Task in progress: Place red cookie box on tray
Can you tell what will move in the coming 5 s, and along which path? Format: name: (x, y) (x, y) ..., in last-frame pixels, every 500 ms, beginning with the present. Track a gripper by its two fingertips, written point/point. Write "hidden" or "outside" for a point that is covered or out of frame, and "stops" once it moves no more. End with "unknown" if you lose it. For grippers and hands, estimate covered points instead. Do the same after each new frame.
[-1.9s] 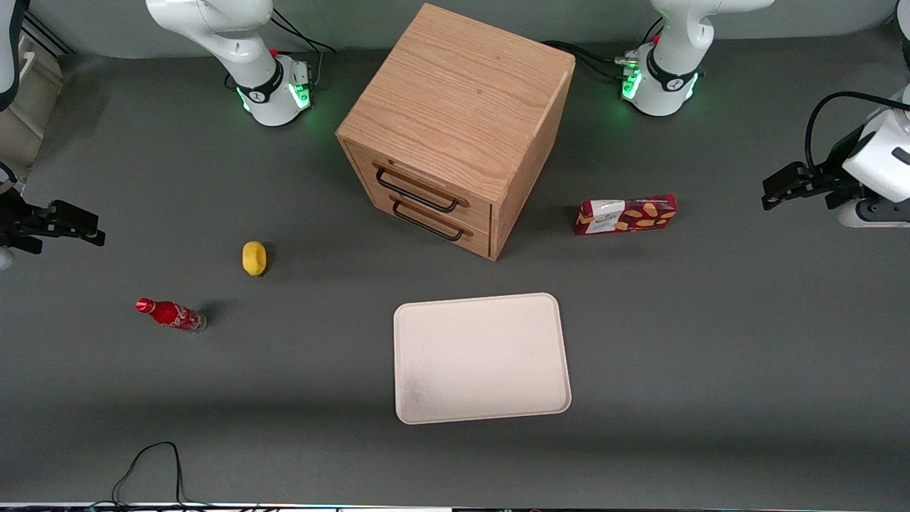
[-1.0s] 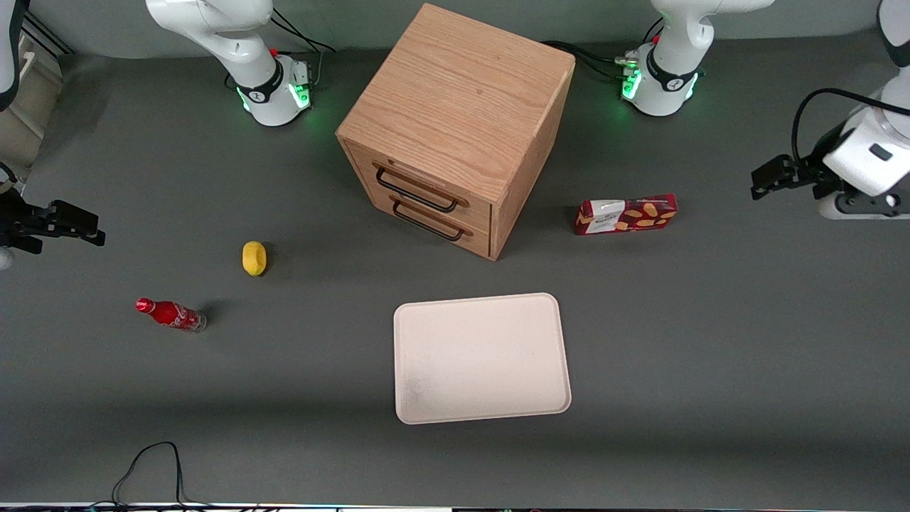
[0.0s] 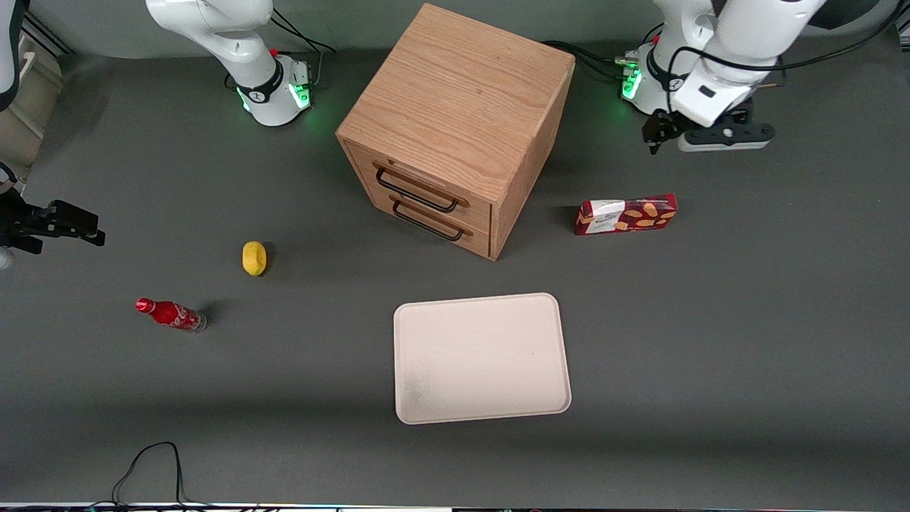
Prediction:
gripper: (652, 150)/(701, 148) (639, 156)/(683, 144) (650, 173)/(670, 139) (664, 188)/(662, 148) (649, 216)/(644, 178) (638, 214)/(632, 178) (635, 221)/(627, 188) (631, 225)/(623, 192) (632, 229)/(624, 197) (631, 225)/(626, 206) (628, 216)/(628, 215)

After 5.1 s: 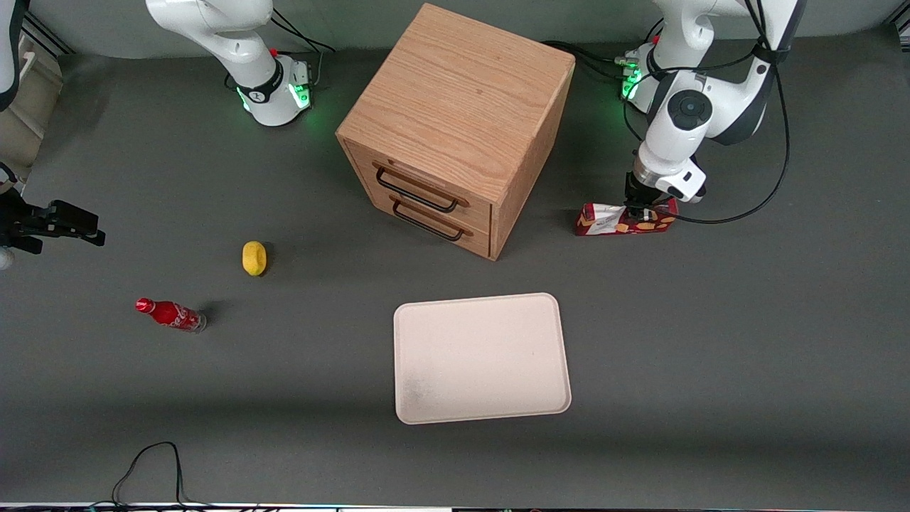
red cookie box: (626, 218) (662, 204) (698, 175) (712, 160) (680, 238) (624, 276) (600, 290) (576, 304) (557, 323) (547, 339) (545, 344)
gripper: (629, 216)/(628, 215) (653, 208)/(653, 207) (702, 171)/(701, 170) (714, 158)/(714, 156) (682, 244)/(682, 242) (623, 277)/(624, 276) (594, 290)/(596, 290) (570, 301)/(572, 301) (556, 331)/(557, 331) (546, 342)/(547, 342) (544, 346)/(546, 346)

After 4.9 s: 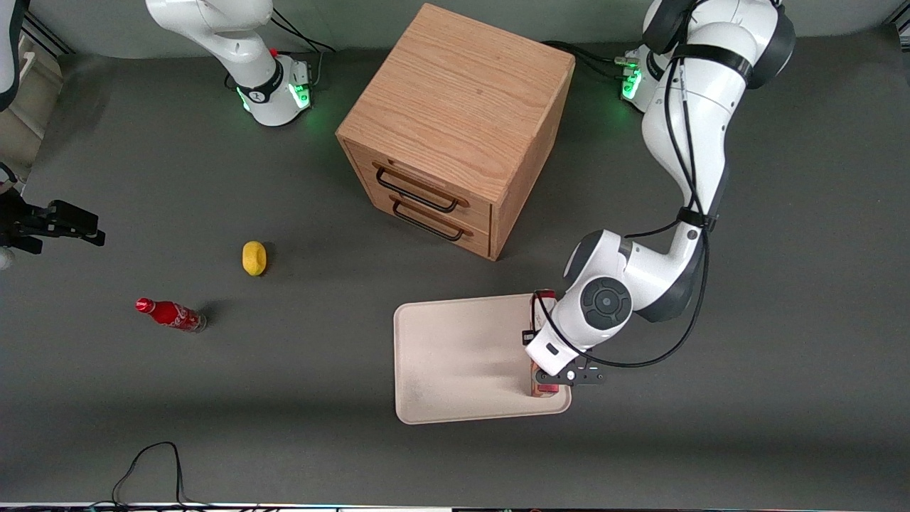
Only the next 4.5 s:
gripper: (544, 345)/(546, 345) (543, 348)/(549, 348) (531, 347)/(570, 344) (556, 283)/(609, 280) (595, 236)/(651, 229) (687, 217)/(744, 211) (743, 216)/(799, 214) (772, 220)/(831, 219) stops

